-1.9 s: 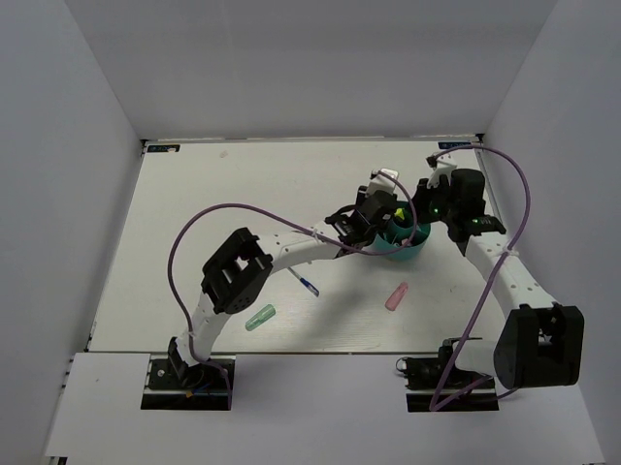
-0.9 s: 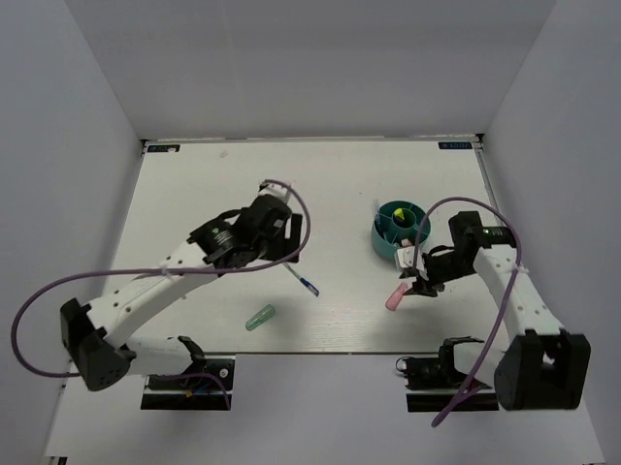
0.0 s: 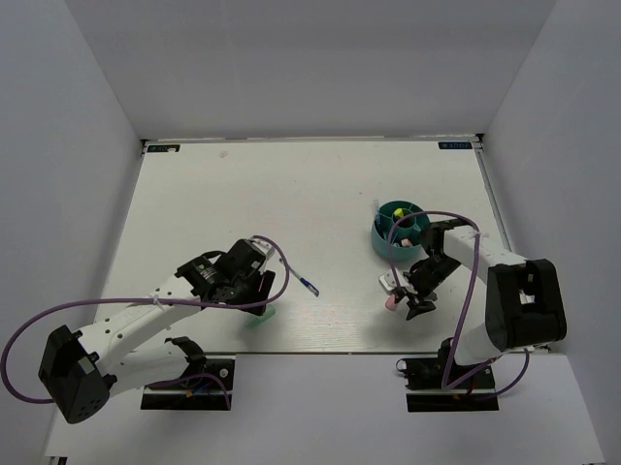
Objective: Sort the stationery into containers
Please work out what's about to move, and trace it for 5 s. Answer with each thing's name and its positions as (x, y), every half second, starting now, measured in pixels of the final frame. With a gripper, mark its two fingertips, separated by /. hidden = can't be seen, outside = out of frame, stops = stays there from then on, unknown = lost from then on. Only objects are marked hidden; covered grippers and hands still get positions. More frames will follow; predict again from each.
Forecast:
pink translucent correction tape: (396, 296) (396, 296) (397, 298) (396, 293) (387, 258) hidden hidden (434, 207) (433, 212) hidden (416, 229)
robot's left gripper: (243, 301)/(264, 308) (244, 301)/(265, 309) (244, 303)/(265, 311) (245, 305)/(265, 312) (244, 311)/(263, 320) (241, 314)/(261, 323) (241, 314)/(261, 324) (241, 313)/(262, 324) (241, 314)/(262, 324) (240, 314)/(262, 325) (242, 319)/(260, 329)
robot's right gripper: (405, 319)/(395, 304) (399, 308)/(388, 293) (399, 306)/(392, 296) (398, 305)/(393, 299) (385, 263)/(385, 255) (433, 204)/(439, 197) (433, 208)/(435, 201) (424, 214)/(425, 207) (423, 219)/(424, 213) (422, 226)/(424, 209) (430, 222)/(434, 205)

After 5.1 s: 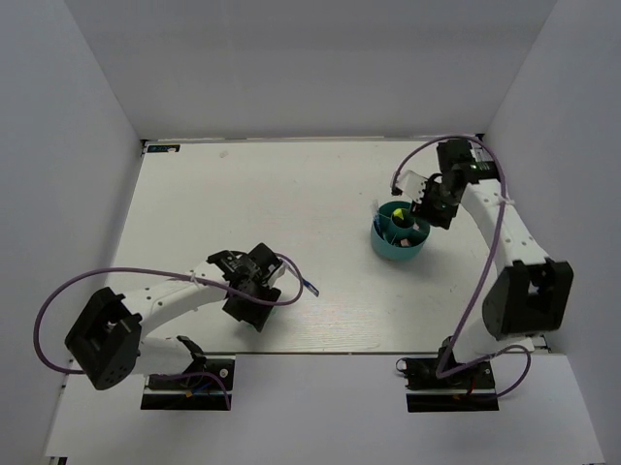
green translucent correction tape: (260, 317) (260, 317) (260, 318) (340, 269) (411, 232) hidden (421, 213) (420, 224) (419, 230) hidden hidden
robot's left gripper: (243, 319)/(261, 329) (257, 309)/(274, 319) (263, 307)/(270, 312) (334, 258)/(341, 264) (415, 213)/(422, 219) (436, 194)/(443, 198) (423, 193)/(429, 196) (416, 194)/(431, 201) (422, 195)/(422, 195) (286, 214)/(318, 216) (197, 282)/(227, 270)
robot's right gripper: (432, 225)/(437, 207) (425, 252)/(433, 233) (422, 260)/(431, 242) (449, 234)/(449, 234) (474, 236)/(474, 236) (481, 237)/(481, 237) (481, 237)/(481, 237) (481, 237)/(481, 237) (480, 237)/(480, 237) (409, 249)/(419, 244) (313, 259)/(318, 251)

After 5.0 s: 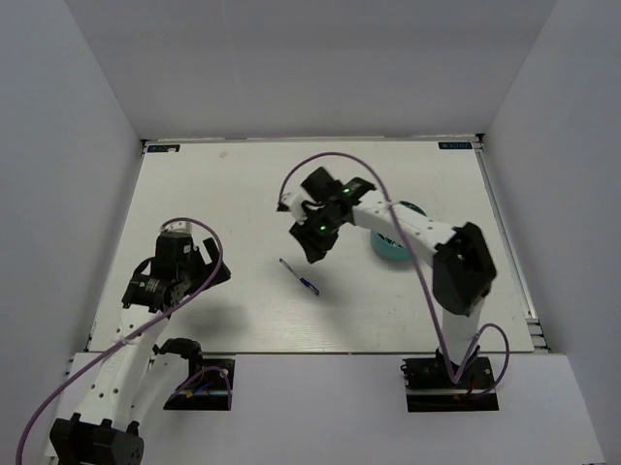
blue-capped pen: (299, 277) (299, 277) (299, 277) (303, 277) (319, 265) (354, 200) (390, 181) (389, 179) (389, 192) (389, 206) (386, 225)
robot's right gripper: (309, 261)/(314, 253) (284, 265)/(290, 257) (289, 271)/(295, 263) (293, 269)/(295, 267) (306, 272)/(306, 272) (349, 179)/(349, 179) (384, 165)/(384, 165) (385, 160)/(385, 160) (384, 187)/(384, 187) (385, 189)/(392, 187) (385, 201)/(406, 191)

